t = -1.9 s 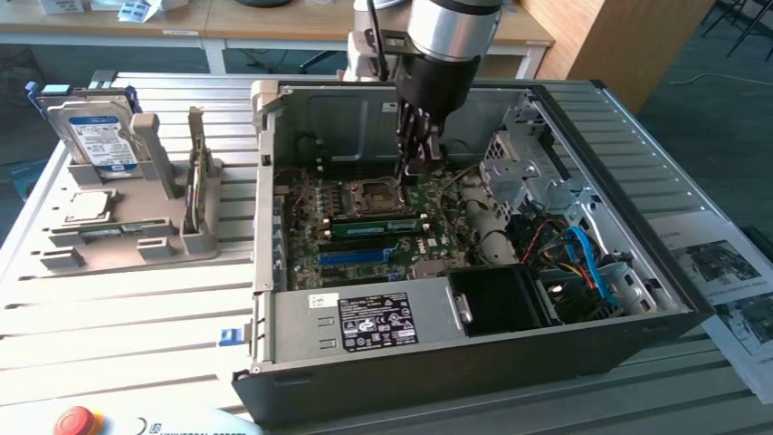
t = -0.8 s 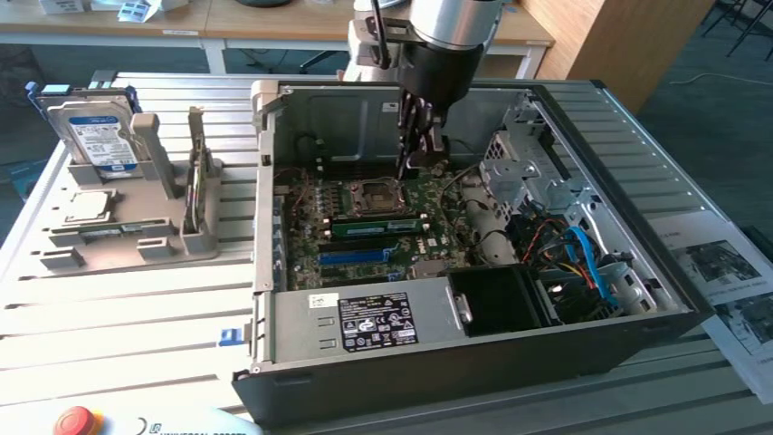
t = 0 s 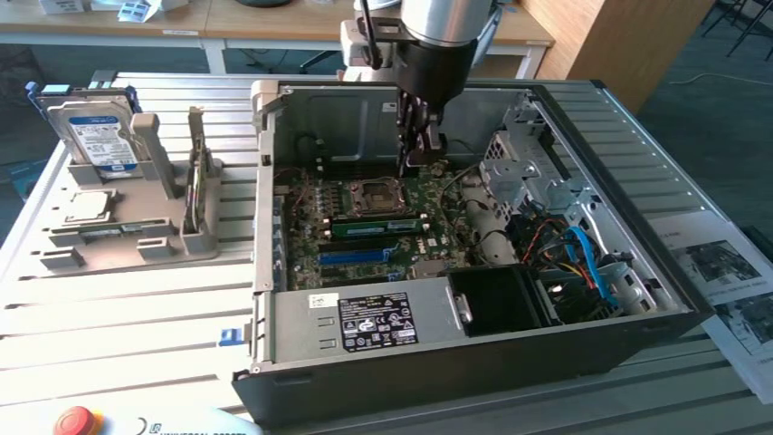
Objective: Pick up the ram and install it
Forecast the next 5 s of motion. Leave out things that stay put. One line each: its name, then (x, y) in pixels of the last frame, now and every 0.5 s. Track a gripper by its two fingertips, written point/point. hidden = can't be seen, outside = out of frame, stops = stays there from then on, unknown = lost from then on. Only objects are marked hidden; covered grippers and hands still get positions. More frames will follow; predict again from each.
gripper: (404, 168)/(407, 177) (404, 167)/(407, 175) (404, 166)/(407, 175) (404, 166)/(407, 175) (405, 167)/(407, 175) (406, 170)/(406, 171) (406, 171)/(406, 171) (406, 171)/(406, 171) (408, 171)/(408, 171) (414, 170)/(414, 170) (421, 170)/(421, 170)

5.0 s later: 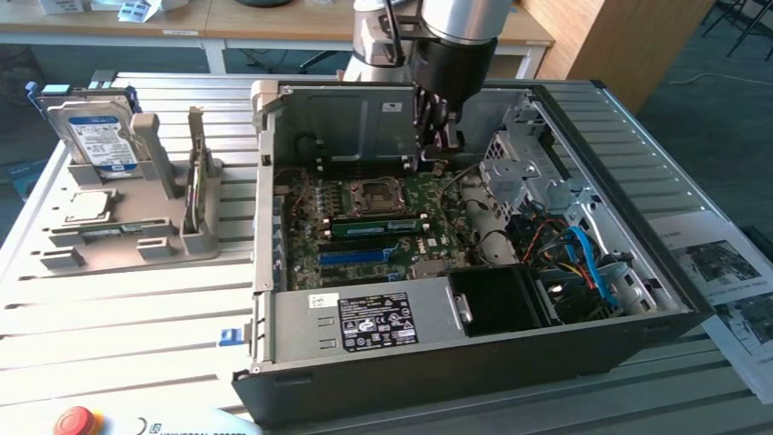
gripper: (421, 170)/(421, 170) (429, 170)/(429, 170) (435, 169)/(435, 170) (442, 169)/(442, 169) (448, 169)/(448, 169) (451, 169)/(451, 169) (451, 170)/(451, 170) (449, 175)/(449, 175) (447, 180)/(447, 180) (445, 185)/(445, 185) (443, 190)/(443, 190)

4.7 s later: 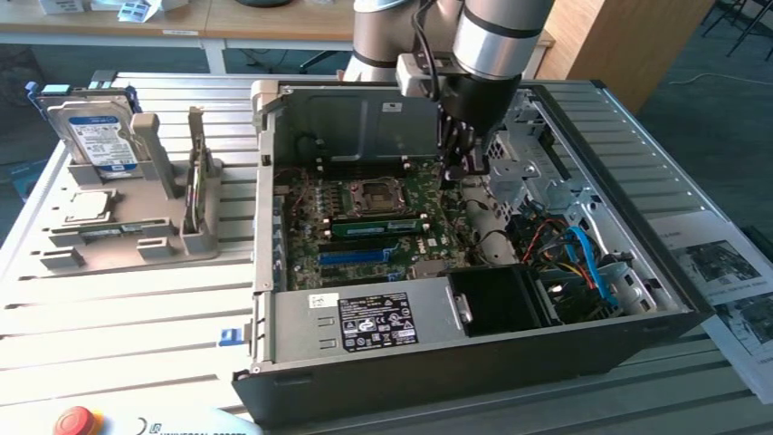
gripper: (444, 187)/(444, 187) (442, 192)/(442, 192) (441, 195)/(441, 196) (441, 196)/(441, 196) (440, 196)/(441, 196) (436, 196)/(436, 196) (433, 196)/(433, 196) (433, 196)/(433, 197) (432, 199)/(432, 199) (431, 202)/(431, 202) (430, 205)/(430, 205)

